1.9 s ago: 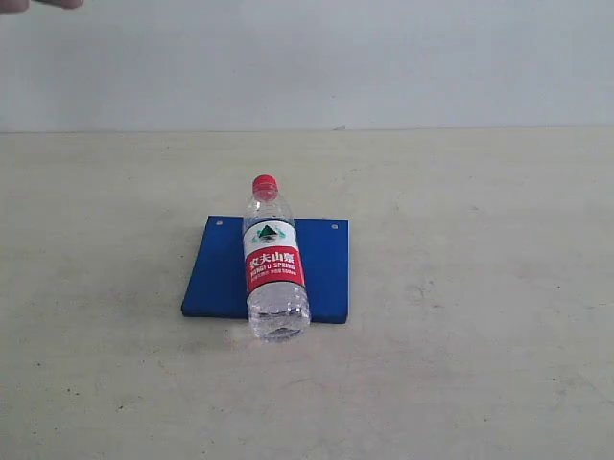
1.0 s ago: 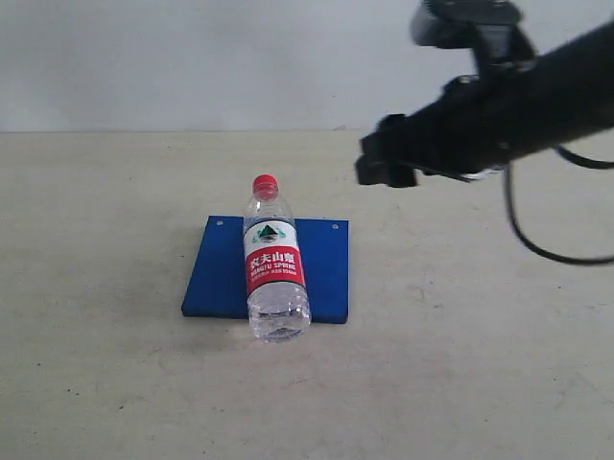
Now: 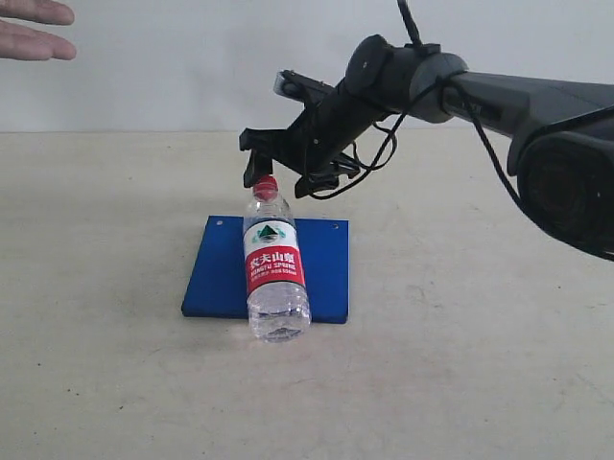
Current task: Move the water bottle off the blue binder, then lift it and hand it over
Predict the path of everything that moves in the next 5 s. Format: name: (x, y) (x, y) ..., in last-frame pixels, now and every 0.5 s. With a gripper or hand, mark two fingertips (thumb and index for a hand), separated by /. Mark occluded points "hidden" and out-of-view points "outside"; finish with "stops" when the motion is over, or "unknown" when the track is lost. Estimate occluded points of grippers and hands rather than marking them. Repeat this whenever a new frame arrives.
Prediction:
clear water bottle with red cap: (273, 261) (282, 256) (324, 205) (427, 135) (437, 144) (447, 152) (457, 168) (455, 165) stops
human hand: (24, 0)/(73, 15) (45, 3)/(62, 29) (45, 13)/(57, 42) (52, 24)/(68, 55) (40, 19)/(74, 58) (27, 14)/(81, 60) (26, 9)/(71, 57) (17, 20)/(41, 46) outside outside outside
robot's right gripper: (248, 182)/(293, 192) (251, 192)/(271, 198) (305, 103)/(325, 107) (417, 62)/(438, 59) (416, 75)/(436, 70) (412, 84)/(435, 77) outside outside outside outside (604, 284)/outside

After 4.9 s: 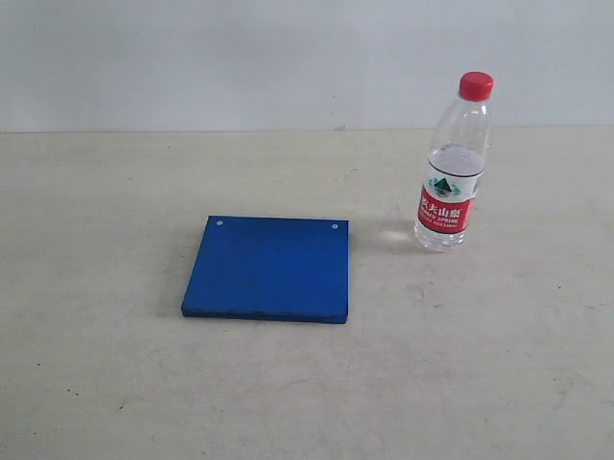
blue ring binder: (268, 268) (268, 268) (268, 268) (268, 268) (270, 268) (268, 268) (249, 275) (245, 289) (258, 290) (260, 288) (258, 281)
robot's left gripper: outside outside (111, 248)/(114, 247) (159, 281)/(180, 268) (184, 287)/(205, 265) (192, 276)/(207, 253) (177, 274)/(195, 252) (152, 254)/(166, 240) (202, 269)/(211, 286) (223, 266)/(227, 271) (223, 259)/(226, 264)
robot's right gripper: outside (472, 313)/(523, 324) (371, 287)/(408, 297) (347, 284)/(380, 297) (334, 268)/(364, 282) (302, 282)/(331, 293) (294, 297)/(296, 298) (314, 355)/(314, 354) (342, 334)/(342, 333) (345, 332)/(345, 331) (347, 329)/(348, 327)

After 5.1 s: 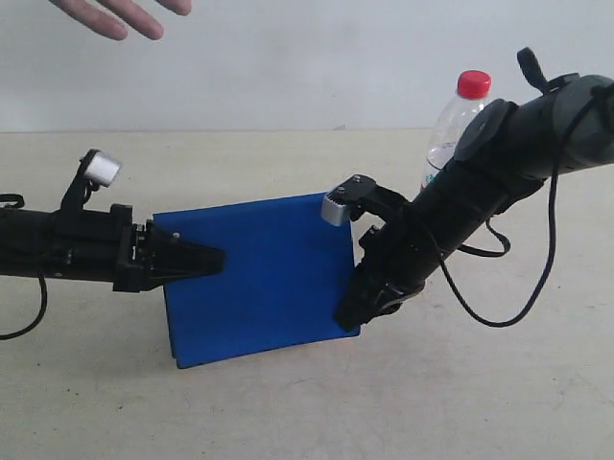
blue ring binder: (257, 280) (248, 258) (212, 212) (137, 127) (62, 43) (104, 71) (146, 98) (187, 113) (227, 108) (237, 123) (231, 149)
human hand: (187, 10)/(158, 34) (204, 9)/(182, 36) (214, 9)/(197, 37) outside outside outside outside (170, 0)/(146, 43) (200, 0)/(176, 43) (217, 2)/(188, 54) (201, 23)/(169, 78)
robot's left gripper: (221, 254)/(224, 260) (212, 225)/(215, 233) (181, 177)/(188, 184) (15, 7)/(32, 13) outside outside outside outside stops
robot's right gripper: (345, 329)/(348, 325) (359, 346)/(379, 316) (386, 205)/(387, 204) (399, 168)/(399, 167) (406, 196)/(407, 195) (405, 190)/(406, 189) (405, 187)/(406, 186) outside outside outside (608, 346)/(609, 346)

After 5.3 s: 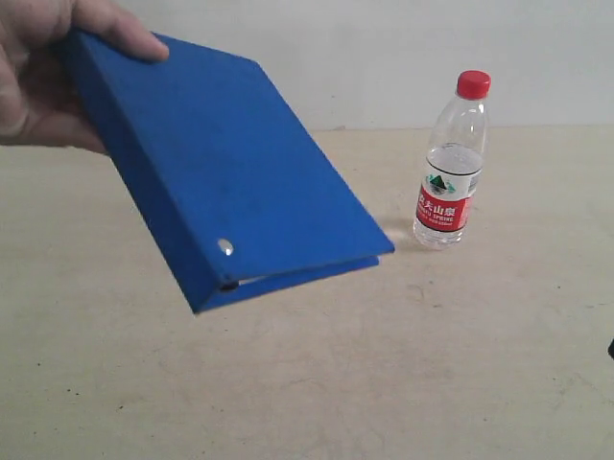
blue ring binder: (221, 171) (153, 179) (154, 144) (134, 134) (76, 113) (81, 97) (99, 78) (74, 38) (101, 35) (90, 29) (72, 27)
human hand: (165, 53)/(134, 101) (70, 72)/(53, 129) (62, 28)/(49, 95) outside outside outside (27, 3)/(29, 62) outside outside outside outside
robot's right gripper: (612, 341)/(612, 341) outside outside outside outside outside outside outside stops

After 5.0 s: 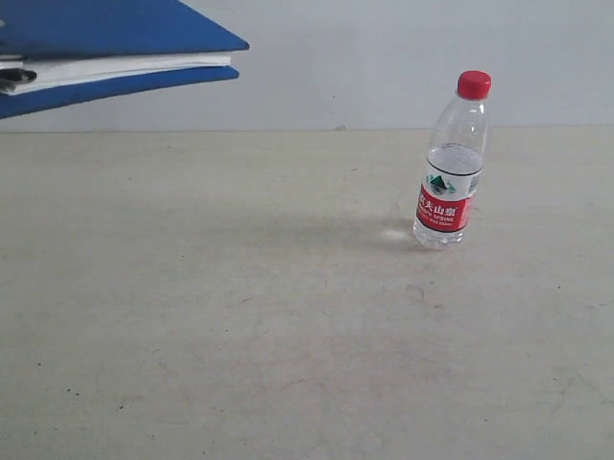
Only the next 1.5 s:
blue ring binder: (72, 27) (88, 17) (121, 146) (153, 227)
human hand: outside outside (40, 39)/(34, 101) (94, 126)/(62, 182)

